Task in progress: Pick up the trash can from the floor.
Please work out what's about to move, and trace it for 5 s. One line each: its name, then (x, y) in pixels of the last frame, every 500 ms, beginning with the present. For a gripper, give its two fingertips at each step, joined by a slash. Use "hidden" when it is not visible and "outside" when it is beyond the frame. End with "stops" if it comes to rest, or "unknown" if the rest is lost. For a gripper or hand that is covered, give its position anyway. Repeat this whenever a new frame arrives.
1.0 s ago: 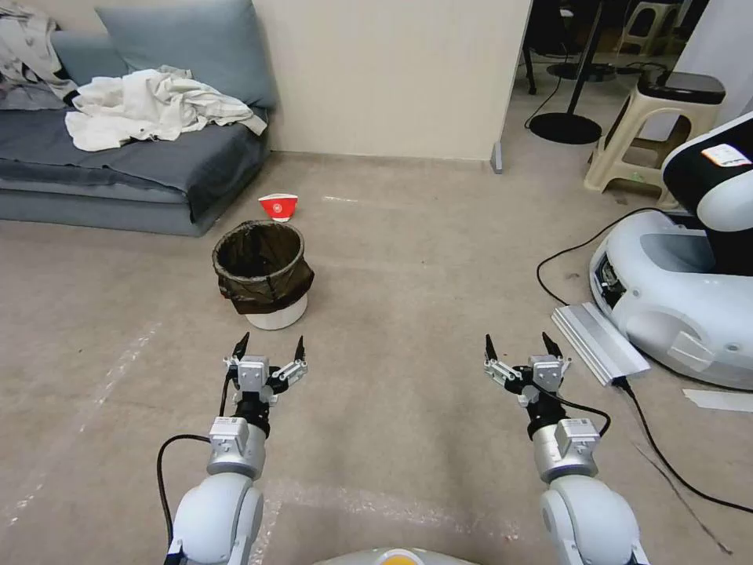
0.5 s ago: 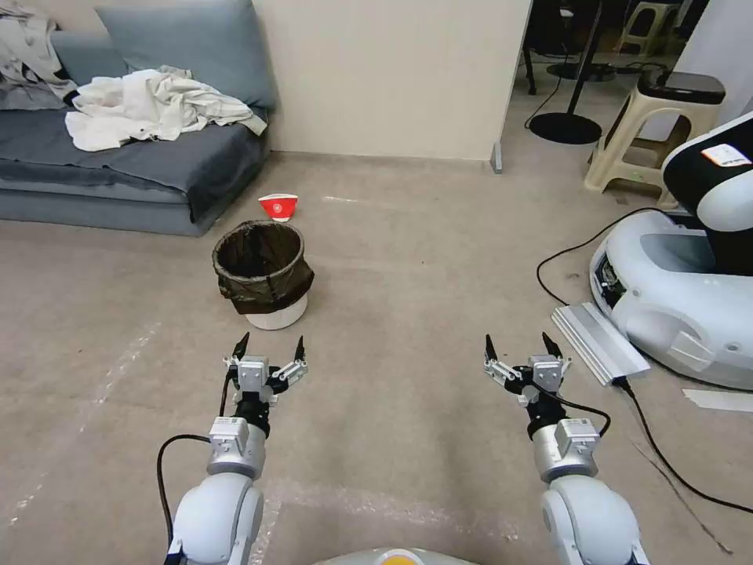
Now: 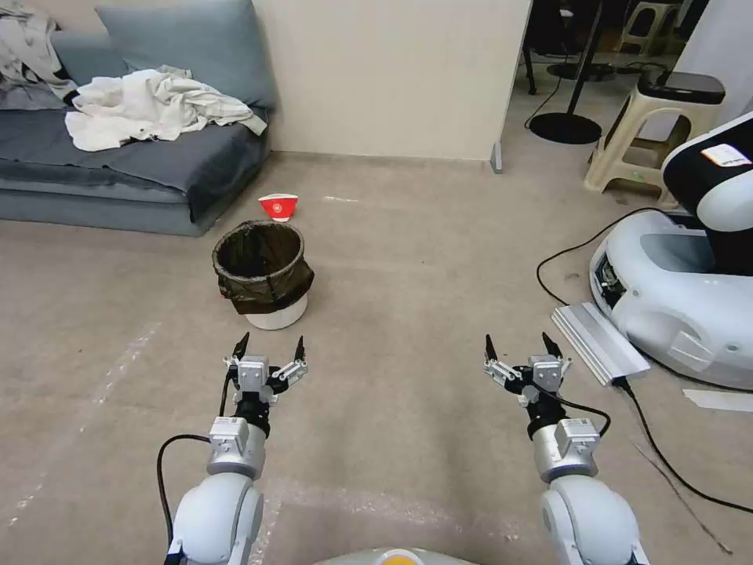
white trash can with black liner: (264, 274) (264, 274) (264, 274) (275, 272) (297, 269) (319, 266) (329, 273) (322, 307) (315, 337) (315, 340) (314, 343)
robot's left gripper: (249, 334)/(303, 336) (187, 333)/(254, 331) (156, 335)/(232, 331) (159, 337)/(234, 334) (159, 338)/(234, 334) (158, 338)/(233, 335) (156, 336)/(231, 333) (156, 337)/(231, 333) (155, 337)/(230, 334) (154, 323)/(222, 317) (184, 296)/(237, 294)
robot's right gripper: (544, 330)/(488, 331) (562, 325)/(498, 320) (564, 328)/(500, 323) (565, 328)/(501, 323) (566, 329)/(502, 324) (569, 330)/(504, 324) (568, 329)/(503, 323) (566, 329)/(502, 324) (566, 330)/(502, 324) (561, 334)/(498, 329) (558, 341)/(496, 336)

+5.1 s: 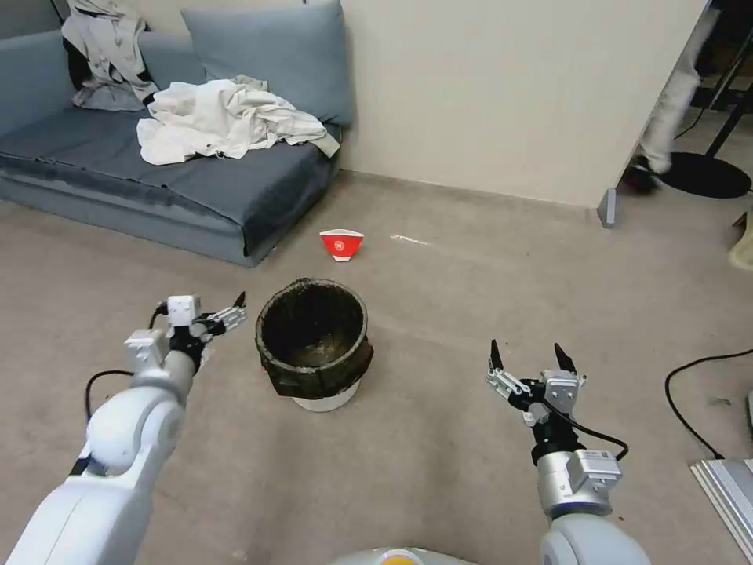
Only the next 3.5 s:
white trash can with black liner: (314, 344) (314, 344) (314, 344) (312, 344) (316, 344) (326, 345) (326, 311) (309, 337)
robot's left gripper: (188, 294)/(241, 292) (230, 299)/(277, 297) (248, 322)/(292, 318) (252, 326)/(294, 322) (264, 328)/(284, 325) (279, 318)/(284, 317) (278, 292)/(280, 292) (254, 315)/(257, 314)
robot's right gripper: (557, 341)/(495, 337) (554, 340)/(493, 336) (545, 345)/(487, 340) (544, 339)/(485, 335) stops

